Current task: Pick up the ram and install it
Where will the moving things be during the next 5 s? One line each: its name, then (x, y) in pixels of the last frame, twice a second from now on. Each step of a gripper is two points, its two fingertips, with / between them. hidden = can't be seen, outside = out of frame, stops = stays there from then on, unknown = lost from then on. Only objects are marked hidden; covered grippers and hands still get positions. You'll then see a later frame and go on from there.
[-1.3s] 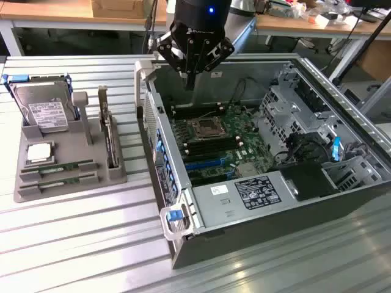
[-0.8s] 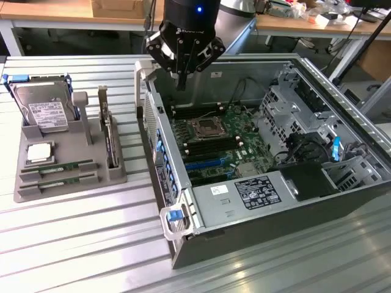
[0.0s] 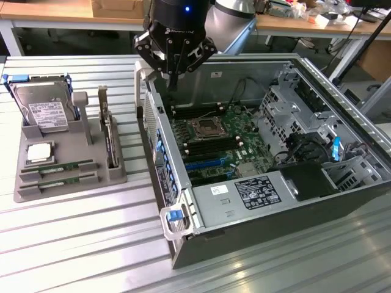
gripper: (171, 88)/(171, 88) (168, 88)/(168, 88) (163, 88)/(163, 88) (158, 88)/(158, 88) (152, 89)/(152, 89) (142, 89)/(142, 89) (133, 90)/(132, 90) (126, 90)/(125, 90) (118, 91)/(118, 91) (109, 91)/(109, 91) (102, 92)/(101, 92)

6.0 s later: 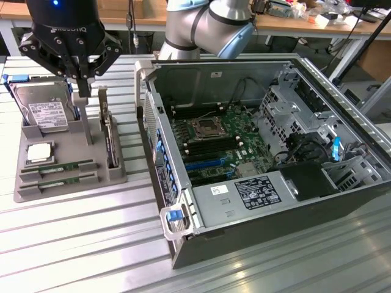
gripper: (87, 93)/(87, 93) (79, 93)/(79, 93) (69, 94)/(69, 94) (62, 94)/(62, 94) (56, 95)/(56, 95) (49, 95)/(49, 95) (41, 95)/(41, 95) (33, 96)/(33, 96) (27, 96)/(27, 96) (22, 97)/(22, 97) (17, 97)/(17, 97)

